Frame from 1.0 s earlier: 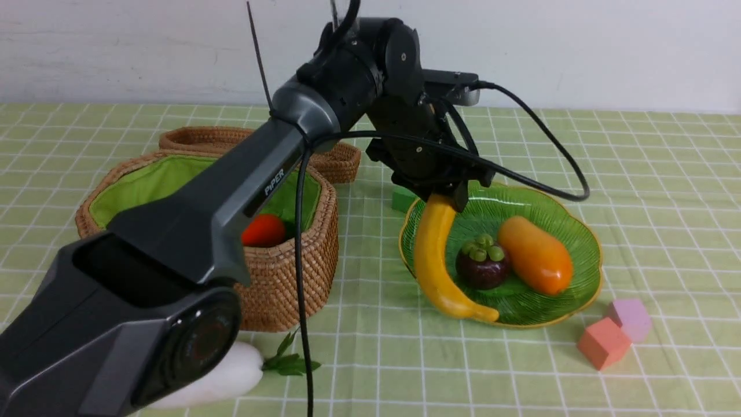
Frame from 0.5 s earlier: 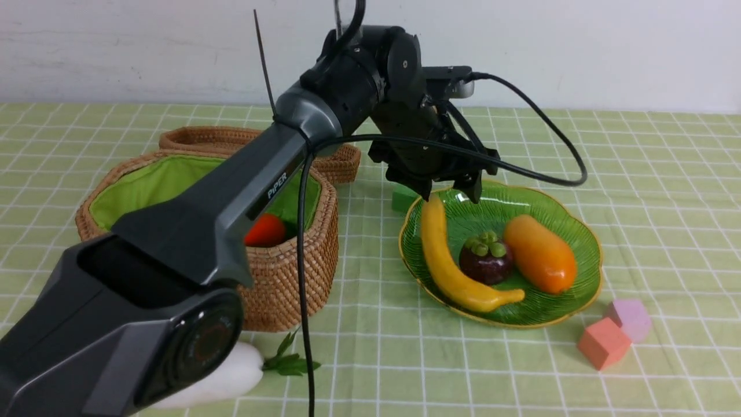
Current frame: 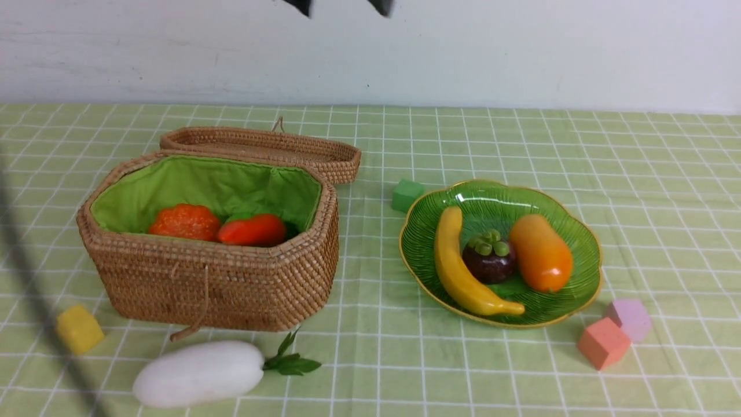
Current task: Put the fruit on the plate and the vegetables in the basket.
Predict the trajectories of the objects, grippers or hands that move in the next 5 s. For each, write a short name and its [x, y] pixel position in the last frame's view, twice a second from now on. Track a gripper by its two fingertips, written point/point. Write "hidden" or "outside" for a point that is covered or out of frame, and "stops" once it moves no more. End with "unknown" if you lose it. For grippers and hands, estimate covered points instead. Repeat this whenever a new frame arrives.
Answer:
white radish with green leaves: [210, 372] [210, 372] [210, 372] [210, 372] [210, 373] [211, 377] [206, 380] [200, 308] [196, 184] [210, 209] [213, 221]
robot's left gripper: outside [78, 257]/[137, 266] [150, 303]/[190, 326] [134, 304]/[160, 330] [176, 335]/[201, 384] [188, 339]/[210, 383] [188, 367]/[206, 407] [130, 209]/[157, 258] [155, 116]/[183, 160] [122, 88]/[170, 144] outside

